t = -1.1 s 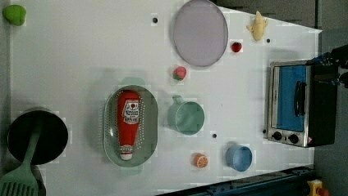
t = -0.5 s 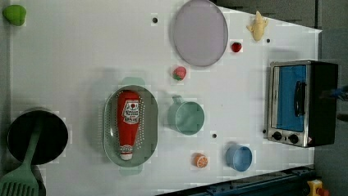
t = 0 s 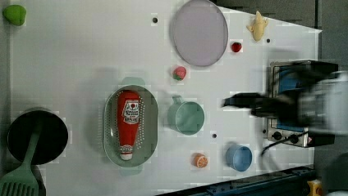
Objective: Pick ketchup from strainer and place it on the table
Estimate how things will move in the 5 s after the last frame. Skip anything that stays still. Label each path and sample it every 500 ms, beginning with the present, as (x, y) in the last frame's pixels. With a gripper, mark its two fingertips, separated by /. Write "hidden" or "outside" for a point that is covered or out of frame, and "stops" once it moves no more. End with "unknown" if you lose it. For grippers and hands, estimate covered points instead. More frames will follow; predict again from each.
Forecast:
red ketchup bottle: (128, 122) (128, 122) (128, 122) (128, 122) (128, 121) (137, 117) (165, 116) (196, 112) (226, 107) (257, 102) (242, 101)
black robot gripper: (222, 103)/(250, 112) (181, 109)/(203, 115) (140, 115)/(156, 118) (120, 124)/(134, 125) (115, 123)/(131, 123) (126, 117)/(140, 118) (154, 115)/(168, 116) (185, 109)/(199, 114) (218, 103)/(231, 111) (250, 96)/(263, 108) (237, 95)/(248, 107)

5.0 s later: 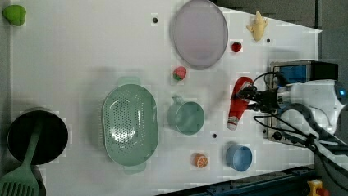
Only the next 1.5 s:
red ketchup bottle: (240, 101) (226, 102) stops
black robot gripper: (236, 95)/(246, 107) (225, 97)/(238, 110) (267, 76)/(283, 92) outside

